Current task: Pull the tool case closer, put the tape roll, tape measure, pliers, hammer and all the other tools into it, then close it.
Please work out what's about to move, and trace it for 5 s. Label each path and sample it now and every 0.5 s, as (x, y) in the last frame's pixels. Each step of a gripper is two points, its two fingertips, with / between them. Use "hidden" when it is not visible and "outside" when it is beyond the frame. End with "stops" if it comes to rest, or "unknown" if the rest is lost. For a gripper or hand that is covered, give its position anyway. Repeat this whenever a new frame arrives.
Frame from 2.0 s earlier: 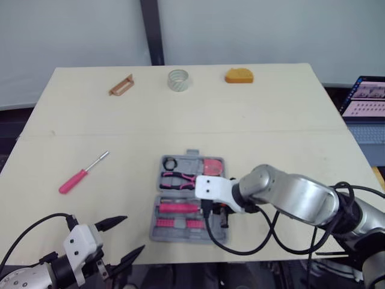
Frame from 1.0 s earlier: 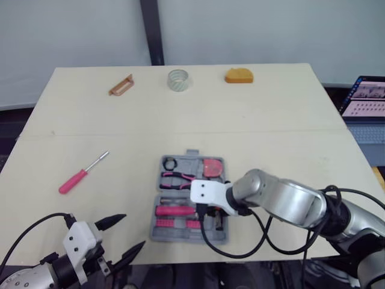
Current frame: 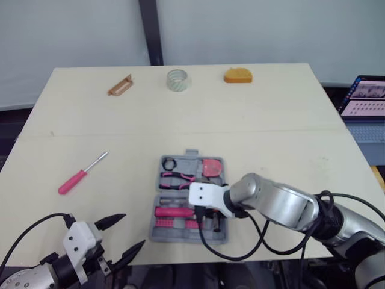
left gripper: (126, 214)/(146, 240) (127, 214)/(146, 240) (128, 212)/(147, 237) (130, 207)/(150, 232) (130, 206)/(149, 231) (130, 206)/(149, 230) (129, 206)/(149, 230) (130, 204)/(149, 228) (126, 201)/(146, 224) (103, 194)/(125, 212) (80, 188)/(105, 199)
right gripper: (198, 211)/(198, 217) (199, 209)/(201, 220) (197, 200)/(199, 220) (184, 200)/(184, 203) (184, 208)/(185, 210) (184, 210)/(185, 212) (184, 211)/(185, 213) (186, 212)/(186, 215) (194, 210)/(193, 213) (231, 192)/(224, 203) (268, 175)/(254, 192)

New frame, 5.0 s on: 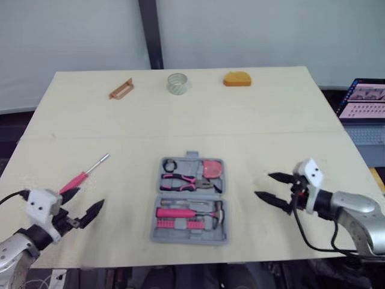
pink-handled screwdriver: (79, 178) (81, 178) (81, 178) (81, 177) (80, 177) (82, 176) (84, 176) (86, 176) (89, 175) (90, 174) (102, 175)
left gripper: (80, 188)/(105, 199) (43, 202)/(72, 206) (44, 198)/(72, 202) (59, 189)/(83, 194) (75, 179)/(93, 186) (83, 174)/(98, 183) (85, 176)/(96, 181) (86, 175)/(96, 179) (87, 174)/(95, 177) (89, 173)/(97, 176) (103, 171)/(109, 177)
right gripper: (268, 175)/(254, 192) (301, 189)/(282, 200) (299, 182)/(280, 193) (270, 176)/(255, 192) (241, 170)/(230, 192) (228, 167)/(219, 192) (227, 164)/(217, 189) (225, 166)/(216, 192) (221, 170)/(214, 199) (218, 166)/(212, 199) (218, 170)/(214, 205)

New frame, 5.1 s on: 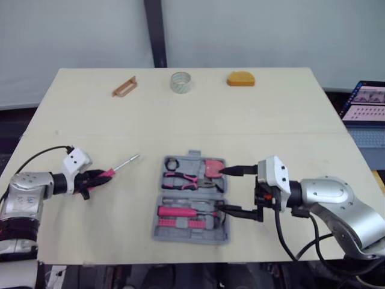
pink-handled screwdriver: (105, 175) (134, 188) (156, 212) (171, 221) (179, 222) (185, 227) (190, 233) stops
left gripper: (106, 171)/(112, 178) (131, 184)/(134, 195) (151, 207)/(152, 219) (165, 215)/(165, 227) (174, 217)/(175, 228) (179, 222)/(180, 232) (183, 228)/(185, 239) (185, 228)/(187, 239) stops
right gripper: (218, 172)/(215, 207) (224, 182)/(221, 216) (229, 189)/(226, 223) (231, 191)/(228, 224) (230, 193)/(228, 227) (230, 197)/(229, 232) (233, 198)/(231, 232) stops

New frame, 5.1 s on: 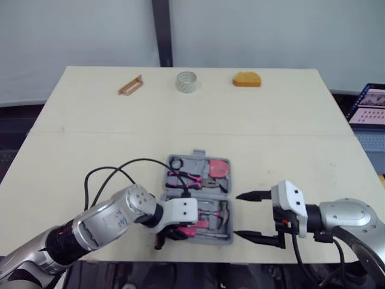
left gripper: (188, 227)/(189, 237) (190, 227)/(191, 234) (192, 227)/(194, 232) (192, 228)/(194, 232) (188, 233)/(189, 236) (188, 235)/(189, 237) (188, 233)/(189, 235) (191, 234)/(192, 237) (191, 233)/(192, 236) (192, 230)/(193, 232) (190, 229)/(191, 232)
right gripper: (236, 197)/(233, 232) (235, 196)/(233, 231) (235, 194)/(232, 229) (235, 193)/(232, 227) stops

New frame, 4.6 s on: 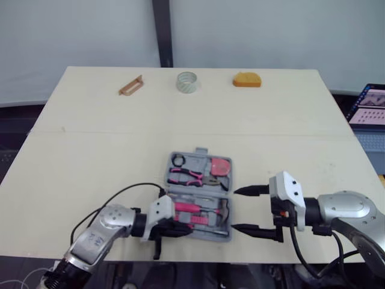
left gripper: (192, 229)/(193, 231) (189, 229)/(191, 232) (189, 226)/(190, 228) (188, 226)/(189, 229) (188, 226)/(189, 229) (189, 226)/(190, 229) (175, 211)/(179, 218) (157, 191)/(165, 204) (149, 179)/(158, 194) (157, 180)/(162, 189) (165, 180)/(166, 184)
right gripper: (233, 192)/(230, 226) (235, 191)/(232, 224) (236, 191)/(233, 224) (236, 190)/(233, 223) (236, 190)/(233, 223) (236, 190)/(233, 223) (242, 184)/(236, 214) (250, 177)/(240, 202) (250, 176)/(241, 195) (242, 184)/(236, 195) (233, 192)/(231, 195)

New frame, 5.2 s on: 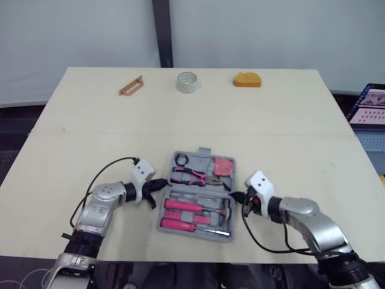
pink-handled hammer: (196, 208) (199, 214) (196, 221) (196, 225) (197, 229) stops
pink-handled screwdriver: (190, 227) (195, 234) (192, 242) (193, 247) (194, 252) stops
gray tool case: (199, 196) (200, 200) (197, 207) (198, 210) (198, 214) stops
black tape roll: (182, 160) (178, 165) (177, 170) (175, 173) (174, 176) (173, 178) (173, 178) (172, 178) (170, 177) (167, 176) (166, 176)
pink tape measure: (223, 167) (221, 168) (220, 174) (219, 177) (218, 179) (218, 179) (217, 179) (217, 179) stops
pink and black pliers: (196, 178) (195, 183) (194, 189) (193, 192) (192, 195) (192, 196) (191, 196) (191, 196) (189, 196) stops
left gripper: (167, 181)/(168, 183) (171, 192)/(171, 194) (168, 198)/(169, 200) (168, 202)/(168, 204) (167, 206)/(168, 208) (166, 213)/(166, 215) (163, 222)/(164, 225) (161, 231)/(162, 234) (163, 238)/(163, 241) (164, 244)/(164, 248) (165, 243)/(166, 246)
right gripper: (232, 193)/(230, 195) (230, 194)/(229, 196) (229, 202)/(228, 204) (229, 204)/(228, 206) (229, 207)/(228, 209) (228, 201)/(228, 203) (228, 191)/(227, 193) (227, 182)/(226, 185) (221, 182)/(220, 184) (215, 181)/(214, 183) (224, 179)/(215, 184)

